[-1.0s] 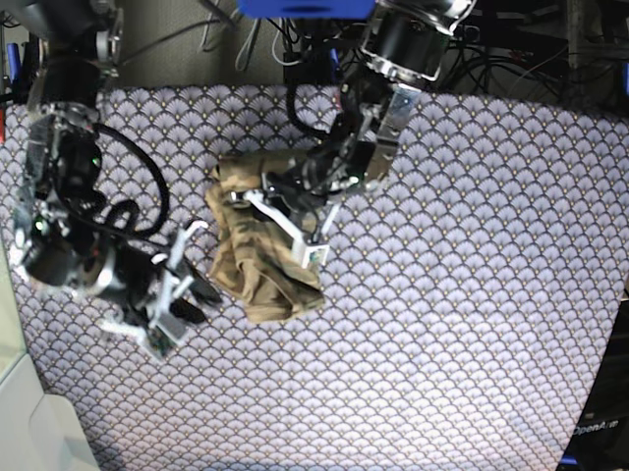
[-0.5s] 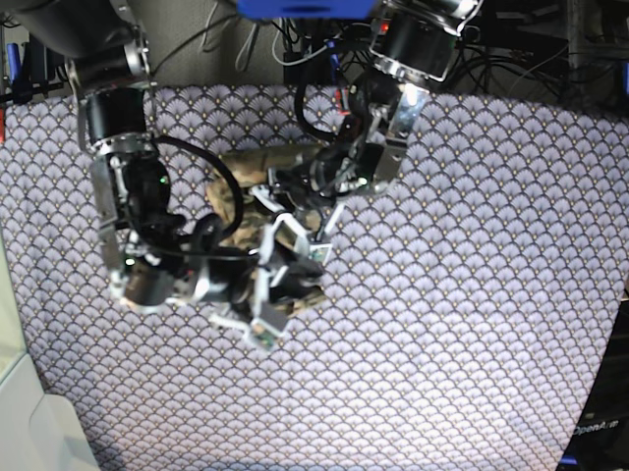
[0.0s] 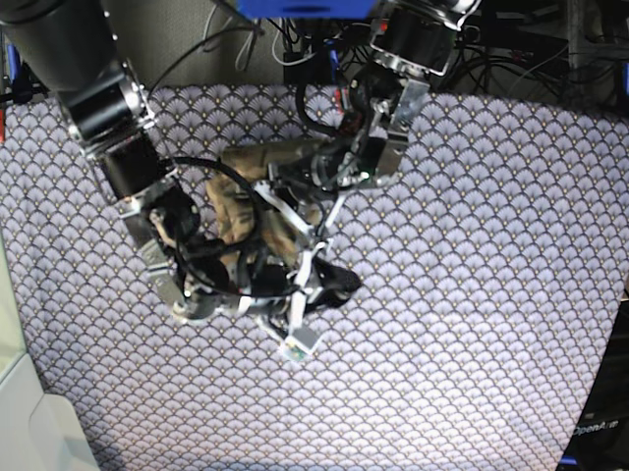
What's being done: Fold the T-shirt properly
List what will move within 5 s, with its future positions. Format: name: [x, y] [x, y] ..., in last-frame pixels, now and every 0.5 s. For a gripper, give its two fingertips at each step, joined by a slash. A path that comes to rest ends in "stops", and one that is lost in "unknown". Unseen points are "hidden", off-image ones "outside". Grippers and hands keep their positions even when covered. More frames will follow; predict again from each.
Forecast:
robot's left gripper: [261, 196]/[261, 196] [268, 196]/[268, 196] [270, 198]/[270, 198] [278, 200]/[278, 200] [298, 219]/[298, 220] [321, 257]/[321, 257] [441, 236]/[441, 236] [478, 176]/[478, 176] [481, 106]/[481, 106] [465, 36]/[465, 36] outside
robot's right gripper: [354, 280]/[345, 290] [309, 272]/[300, 281] [290, 284]/[280, 289] [295, 281]/[285, 285] [285, 305]/[278, 313] [165, 300]/[156, 307] [65, 199]/[59, 203] [37, 129]/[34, 130] [35, 61]/[32, 63] [67, 5]/[64, 6] outside

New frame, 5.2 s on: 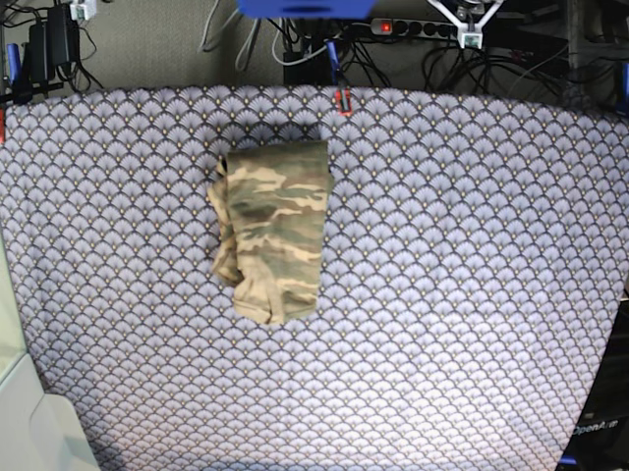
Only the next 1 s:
robot's left gripper: [446, 6]/[446, 6] outside [413, 9]/[413, 9]
robot's right gripper: outside [171, 3]/[168, 3] [181, 4]/[178, 4]

